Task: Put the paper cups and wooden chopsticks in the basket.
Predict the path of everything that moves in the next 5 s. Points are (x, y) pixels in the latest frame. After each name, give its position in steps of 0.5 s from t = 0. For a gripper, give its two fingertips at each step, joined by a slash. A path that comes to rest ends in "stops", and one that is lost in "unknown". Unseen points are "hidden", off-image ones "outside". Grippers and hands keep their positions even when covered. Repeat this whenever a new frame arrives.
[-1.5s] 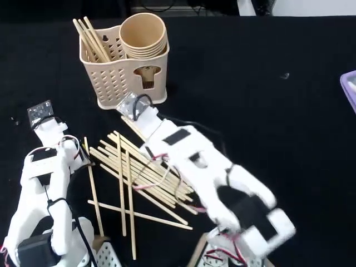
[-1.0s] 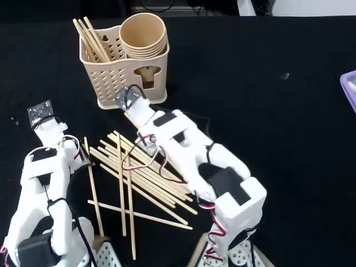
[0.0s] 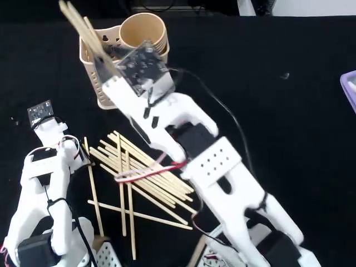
wooden chopstick: (144, 194) (144, 194) (144, 194) (144, 194) (144, 194) (144, 194) (145, 193) (148, 191) (150, 188) stops
wooden chopstick: (141, 174) (141, 174) (141, 174) (141, 174) (141, 174) (141, 174) (140, 174) (142, 171) (146, 163) (150, 156) (154, 149)
wooden chopstick: (132, 179) (132, 179) (132, 179) (132, 179) (132, 179) (132, 179) (131, 180) (135, 175) (141, 163) (135, 136) (121, 99)
wooden chopstick: (132, 176) (132, 176) (132, 176) (132, 176) (132, 176) (132, 176) (132, 177) (136, 170) (142, 159) (141, 141) (138, 116)
wooden chopstick: (121, 184) (121, 184) (121, 184) (121, 184) (121, 184) (121, 184) (137, 198) (148, 196) (155, 185) (157, 173) (156, 161)
wooden chopstick: (143, 169) (143, 169) (143, 169) (143, 169) (143, 169) (143, 169) (143, 170) (143, 168) (146, 161) (152, 149) (159, 134)
wooden chopstick: (131, 205) (131, 205) (131, 205) (131, 205) (131, 205) (131, 205) (143, 208) (154, 206) (164, 200) (181, 197) (201, 196)
right gripper: (95, 55)/(102, 49) (97, 55)/(108, 48) (99, 55)/(113, 48) (102, 56)/(119, 47) (126, 146)/(144, 131) (121, 190)/(146, 171) (129, 189)/(144, 176) (138, 182)/(147, 174) (148, 174)/(155, 168) (144, 150)/(151, 144) (132, 114)/(138, 109)

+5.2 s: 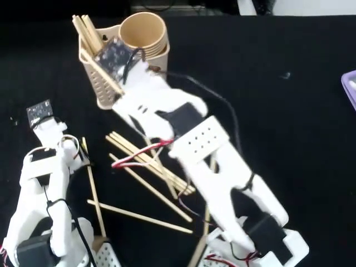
wooden chopstick: (156, 146) (157, 149) (157, 152) stops
wooden chopstick: (116, 85) (113, 100) (110, 116) (107, 129) (107, 129) (107, 129) (107, 129) (109, 129) (119, 136) (140, 146) (156, 141)
wooden chopstick: (136, 106) (134, 108) (133, 110) stops
wooden chopstick: (155, 156) (156, 151) (156, 145) (156, 140) stops
wooden chopstick: (161, 128) (166, 133) (171, 137) (175, 141) stops
wooden chopstick: (209, 196) (215, 192) (221, 188) (226, 185) stops
wooden chopstick: (154, 161) (154, 161) (154, 161) (154, 161) (154, 161) (154, 161) (154, 161) (154, 162) (164, 164) (190, 171) (208, 177)
right gripper: (127, 100)/(133, 95) (110, 65)/(118, 61) (92, 29)/(102, 27) (80, 2)/(92, 1) (86, 7)/(107, 4) (130, 83)/(146, 77) (150, 152)/(165, 142) (143, 161)/(153, 152) (160, 164)/(165, 160) (184, 174)/(189, 169) (198, 169)/(203, 164)

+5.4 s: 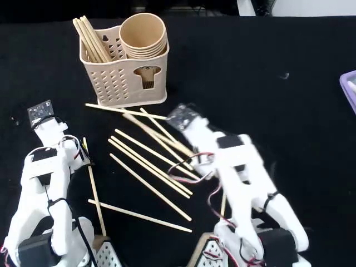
wooden chopstick: (162, 139) (176, 137) (167, 144) stops
wooden chopstick: (132, 112) (137, 106) stops
wooden chopstick: (175, 141) (178, 140) (179, 140) (178, 140) (177, 141) (182, 137) (185, 135) (185, 135) (185, 136) (185, 138) (147, 111)
wooden chopstick: (214, 174) (220, 171) (217, 179) (217, 181) hidden hidden (209, 155) (211, 156) (212, 156) (213, 157) (157, 118)
right gripper: (205, 166)/(210, 161) (211, 164)/(218, 159) (202, 166)/(213, 159) (197, 162)/(210, 154) (196, 154)/(210, 145) (198, 155)/(212, 145) (199, 154)/(213, 144) (204, 154)/(211, 147) (205, 152)/(209, 149) (205, 154)/(210, 150) (171, 136)/(177, 132)

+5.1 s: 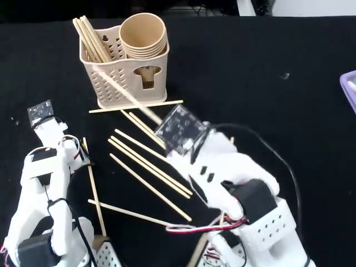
wooden chopstick: (139, 105) (126, 17) (97, 14) (93, 29) (93, 37) (93, 46) (93, 55) stops
wooden chopstick: (146, 110) (127, 19) (99, 14) (97, 28) (97, 36) (96, 43) (96, 51) stops
right gripper: (165, 132)/(171, 128) (123, 26)/(132, 23) (85, 0)/(93, 0) (87, 17)/(107, 10) (125, 52)/(143, 46) (162, 88)/(179, 82) (199, 123)/(215, 118) (186, 125)/(201, 117) (181, 120)/(196, 113) (181, 116)/(195, 111) (180, 119)/(193, 113)

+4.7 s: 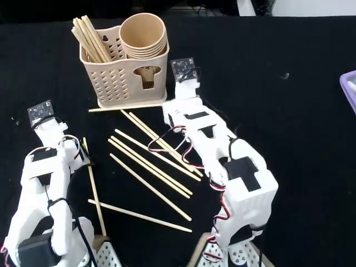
wooden chopstick: (166, 145) (166, 145) (166, 145) (166, 145) (166, 145) (166, 145) (165, 146) (164, 147) (162, 146) (161, 146) (160, 149)
wooden chopstick: (136, 106) (136, 106) (136, 106) (136, 106) (136, 106) (136, 108) (137, 119) (137, 129) (134, 137) (133, 139) (141, 150)
wooden chopstick: (157, 140) (157, 140) (157, 140) (157, 140) (157, 140) (157, 140) (156, 142) (155, 143) (155, 143) (155, 143) (136, 142)
right gripper: (181, 117)/(195, 111) (179, 120)/(192, 115) (196, 108)/(210, 106) (184, 108)/(196, 103) (182, 106)/(192, 101) (180, 110)/(185, 106) (177, 132)/(183, 127) (175, 154)/(180, 149) (170, 163)/(178, 157) (166, 161)/(173, 155) (167, 164)/(173, 159)

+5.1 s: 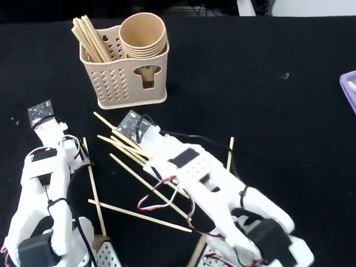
wooden chopstick: (94, 186) (94, 186) (94, 186) (94, 186) (103, 187) (97, 188) (93, 187) stops
wooden chopstick: (155, 158) (161, 166) stops
wooden chopstick: (142, 153) (145, 165) (145, 178) (144, 190) (144, 190) (144, 190) (144, 190) (144, 191) (144, 194) stops
left gripper: (71, 170)/(85, 159) (71, 170)/(85, 159) (71, 170)/(84, 158) (70, 170)/(83, 158) (82, 173)/(100, 162) (81, 184)/(106, 168) (82, 196)/(112, 176) (82, 195)/(112, 174) (95, 203)/(112, 203) (106, 213)/(113, 225) (108, 213)/(115, 222)
right gripper: (168, 165)/(173, 160) (168, 173)/(173, 168) (158, 184)/(164, 177) (146, 195)/(154, 187) (170, 171)/(179, 164) (184, 157)/(194, 151) (184, 157)/(194, 151) (184, 157)/(194, 151) (184, 157)/(194, 151) (190, 154)/(200, 149) (194, 152)/(204, 147)

